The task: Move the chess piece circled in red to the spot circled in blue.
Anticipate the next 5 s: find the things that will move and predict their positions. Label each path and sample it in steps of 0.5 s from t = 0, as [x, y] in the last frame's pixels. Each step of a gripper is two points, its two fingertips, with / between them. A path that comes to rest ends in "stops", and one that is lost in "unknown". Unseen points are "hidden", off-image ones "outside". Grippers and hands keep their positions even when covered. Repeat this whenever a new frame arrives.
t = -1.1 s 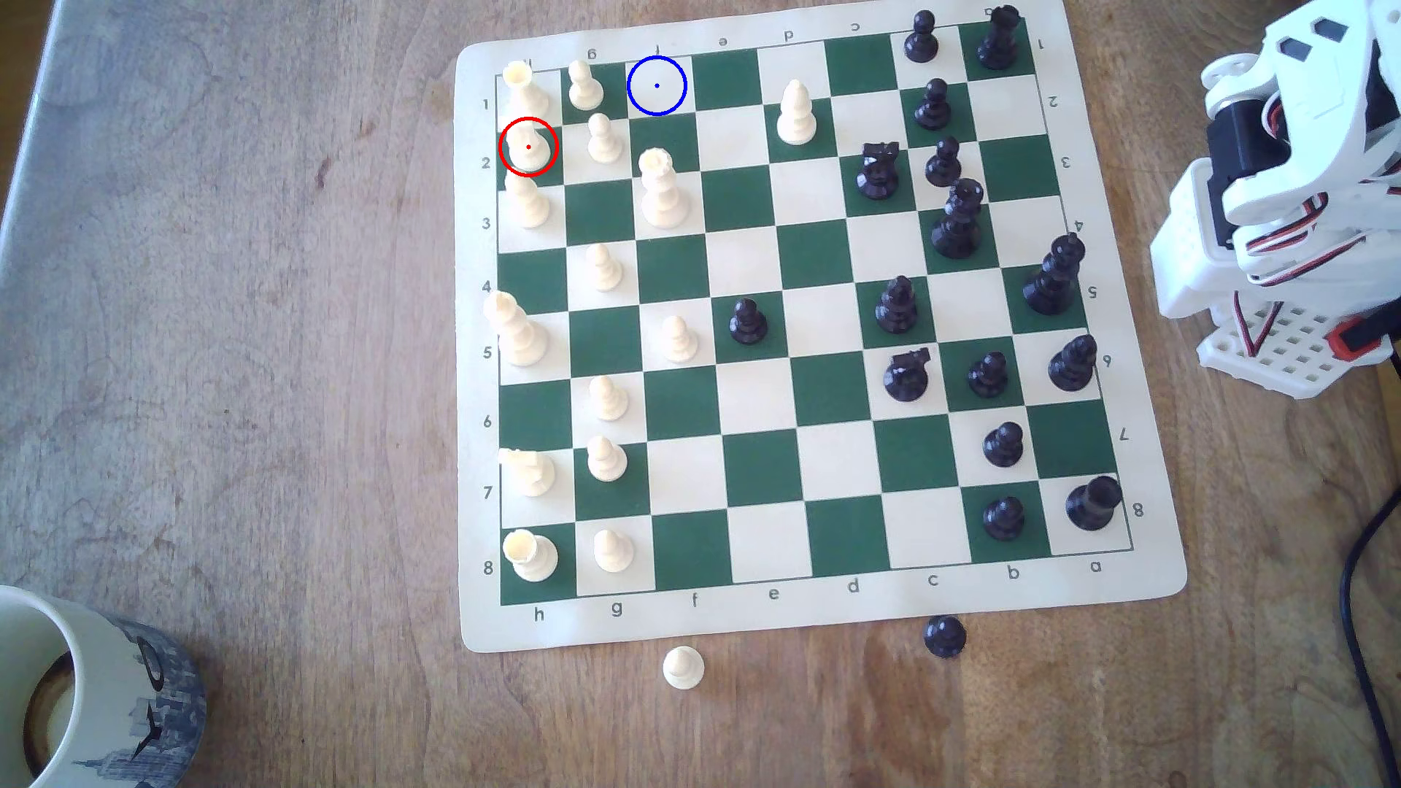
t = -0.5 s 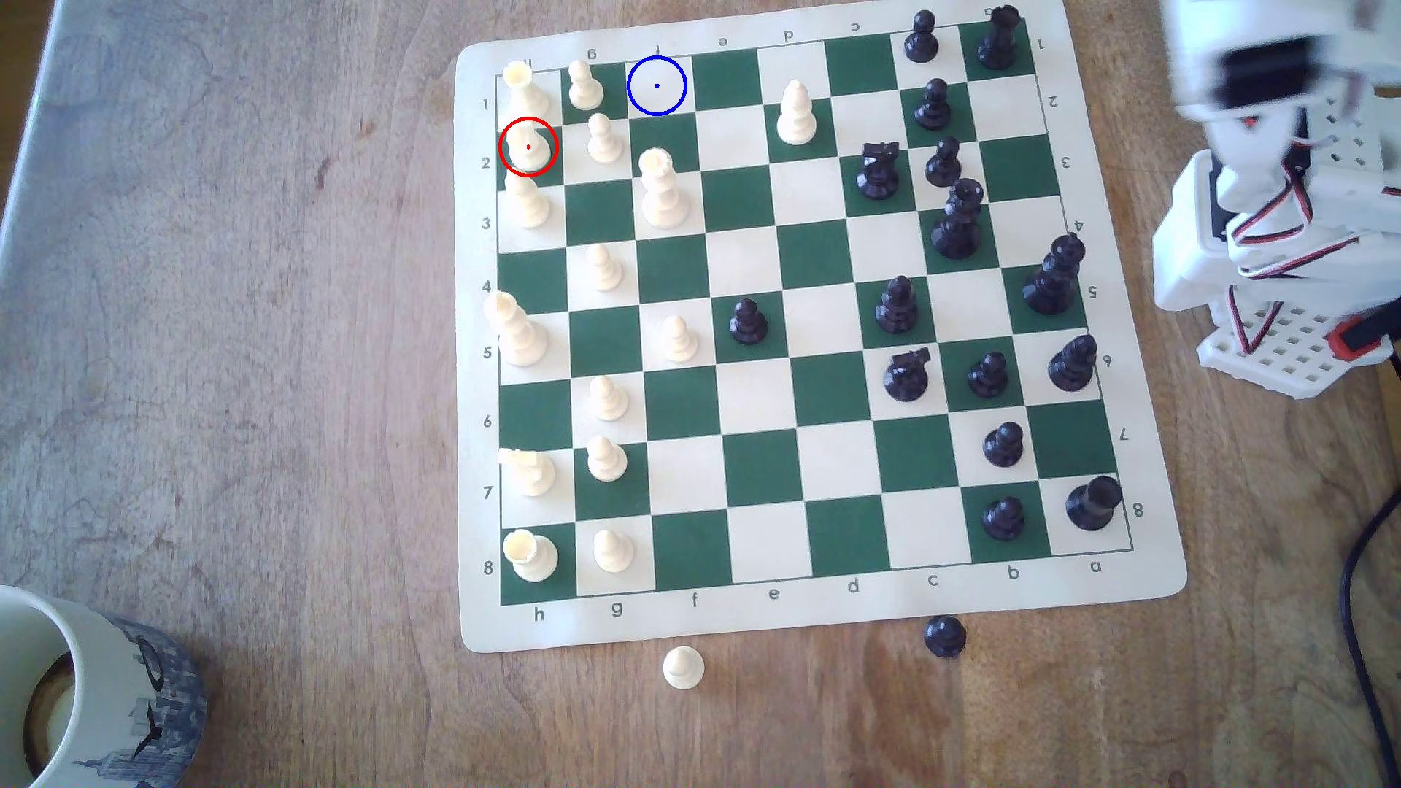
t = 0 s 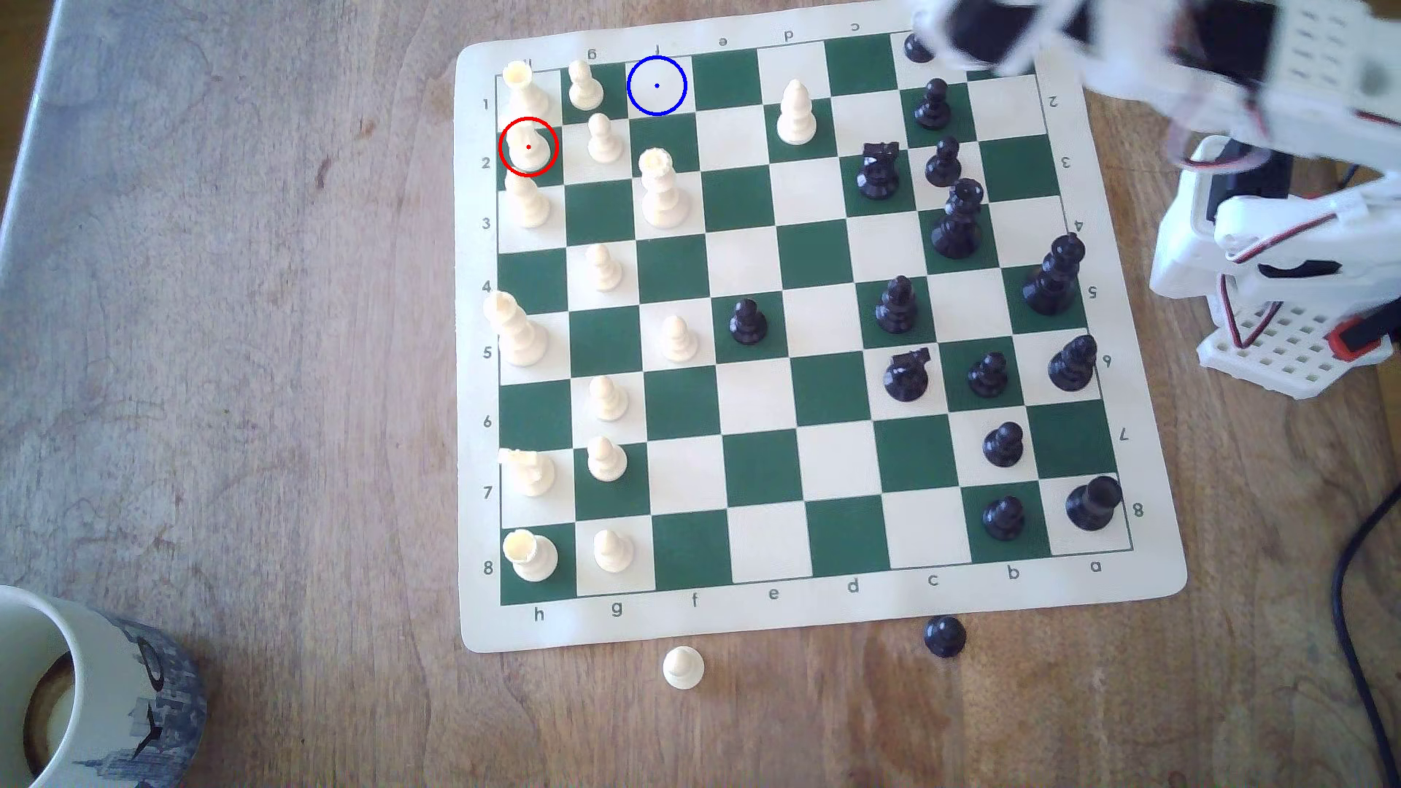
white chess knight: [528, 149] [528, 149] [528, 149] [528, 149] [528, 149] [528, 149] [528, 149] [527, 148] [522, 144] [514, 128] [518, 66]
gripper: outside [623, 19]/[623, 19] [561, 89]/[561, 85] [530, 99]/[535, 73] [522, 124]/[530, 96] [507, 129]/[516, 101] [503, 135]/[512, 107] [509, 141]/[515, 122] [509, 146]/[511, 140] [498, 146]/[500, 140] [528, 77]/[530, 70]

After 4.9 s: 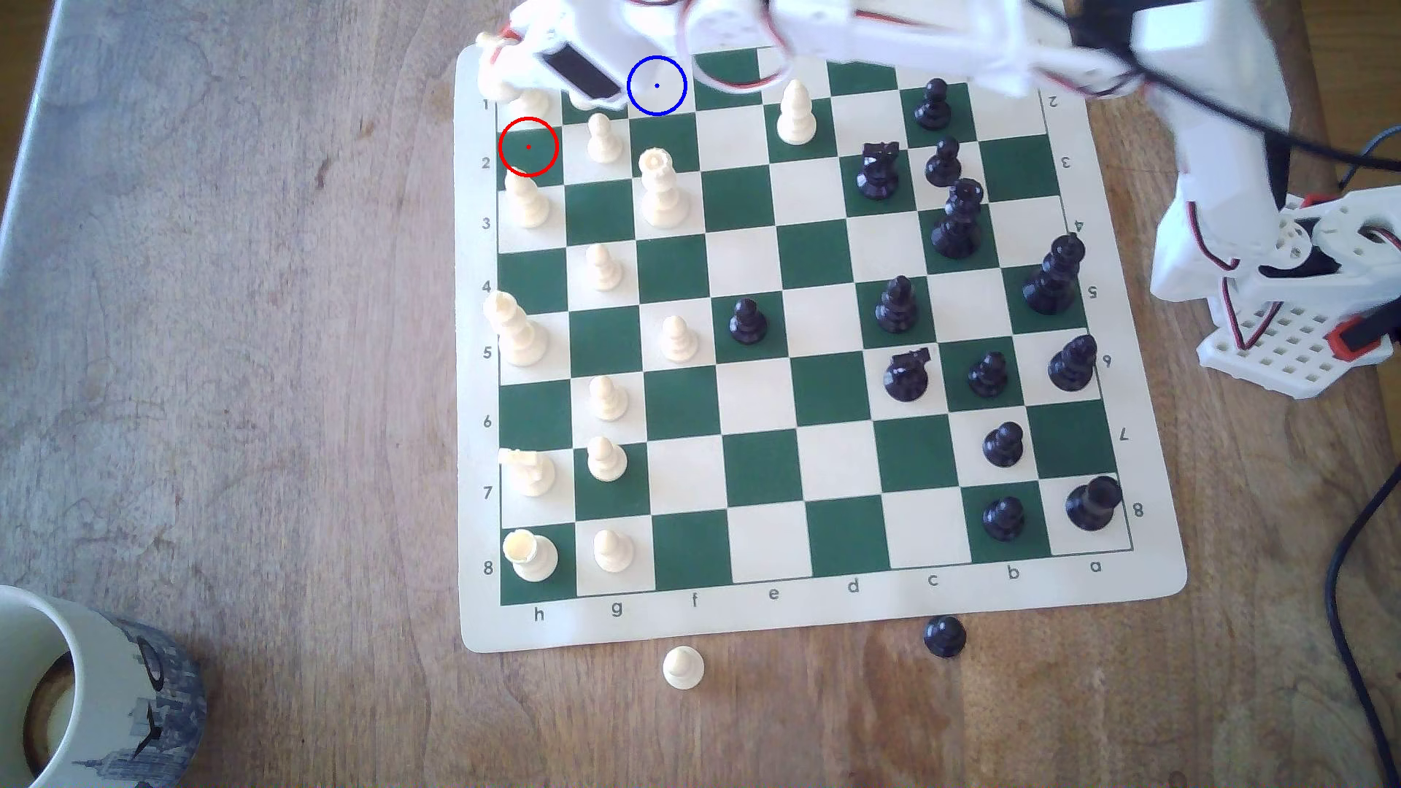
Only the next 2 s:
white chess knight: [501, 72] [584, 39] [653, 26] [662, 78] [657, 83]
gripper: [498, 79]/[499, 72] [620, 18]/[622, 11] [630, 20]/[632, 15] [655, 79]/[657, 73] [643, 78]/[645, 73]

